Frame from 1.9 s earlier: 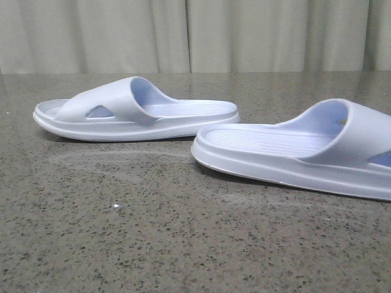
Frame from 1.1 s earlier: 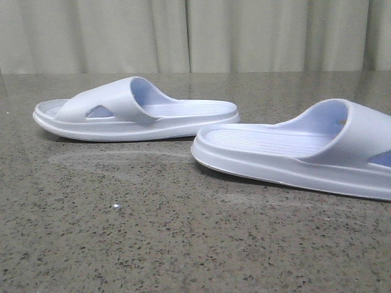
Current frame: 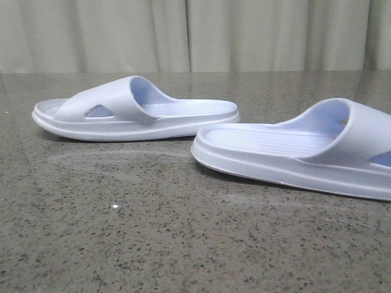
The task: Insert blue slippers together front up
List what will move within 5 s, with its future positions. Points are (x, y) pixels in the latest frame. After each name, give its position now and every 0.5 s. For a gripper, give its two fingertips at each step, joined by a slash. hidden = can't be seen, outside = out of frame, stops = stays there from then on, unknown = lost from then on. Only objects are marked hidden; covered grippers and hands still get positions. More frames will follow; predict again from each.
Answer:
light blue slipper: (136, 114) (136, 114) (136, 114) (136, 114) (136, 114) (136, 114) (136, 114) (136, 114) (136, 113) (139, 113) (112, 100)
light blue slipper: (318, 154) (318, 154) (318, 154) (318, 154) (318, 154) (314, 155) (311, 156) (311, 156) (311, 155) (310, 151) (311, 78)
left gripper: outside outside outside outside outside outside outside (45, 88)/(14, 106) (64, 101)/(38, 119) (65, 100)/(42, 108) (33, 69)/(14, 78)

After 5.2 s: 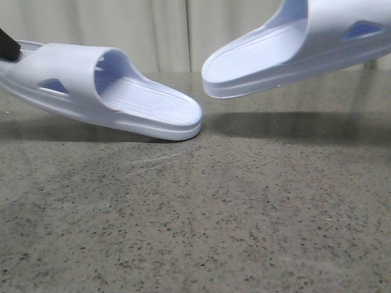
light blue slipper: (98, 93) (110, 60) (110, 52) (104, 58) (102, 57) (103, 53) (106, 47) (116, 59) (136, 93) (137, 104) (137, 113)
light blue slipper: (312, 42) (285, 27) (237, 32) (212, 48) (198, 59) (187, 64) (186, 55) (205, 63) (217, 87) (206, 84) (199, 81)
left gripper: (17, 54)/(0, 64) (31, 26)/(7, 31) (36, 4)/(11, 12) (31, 0)/(8, 3) outside outside outside (39, 9)/(15, 17) (65, 44)/(43, 55) outside outside
right gripper: outside outside (316, 25)/(335, 34) (297, 45)/(316, 55) (278, 66)/(297, 75) (262, 79)/(280, 87) (266, 60)/(281, 71) (312, 22)/(317, 38) (328, 12)/(332, 28) outside outside

